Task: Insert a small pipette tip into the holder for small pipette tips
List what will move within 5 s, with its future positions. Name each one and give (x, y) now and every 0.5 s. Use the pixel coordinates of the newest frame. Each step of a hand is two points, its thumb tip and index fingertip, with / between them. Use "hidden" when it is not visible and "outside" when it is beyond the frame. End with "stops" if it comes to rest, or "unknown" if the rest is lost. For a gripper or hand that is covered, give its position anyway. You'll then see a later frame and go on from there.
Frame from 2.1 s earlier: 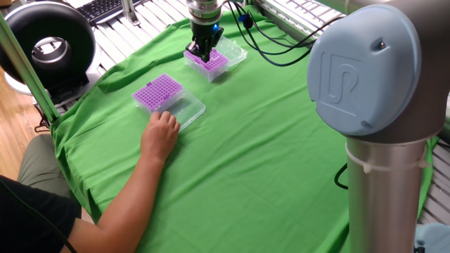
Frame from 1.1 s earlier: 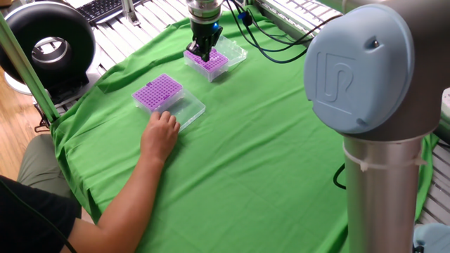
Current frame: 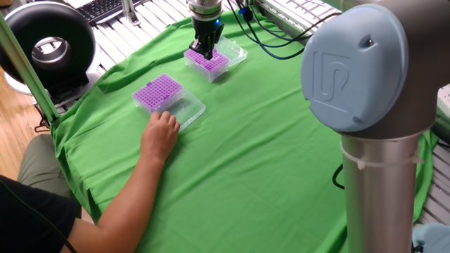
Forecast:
human hand: (153, 115)/(157, 112) (155, 109)/(160, 104) (175, 97)/(181, 91) (192, 85)/(198, 81) (202, 90)/(208, 86) outside outside outside outside (152, 118)/(157, 115) (174, 128)/(180, 132)

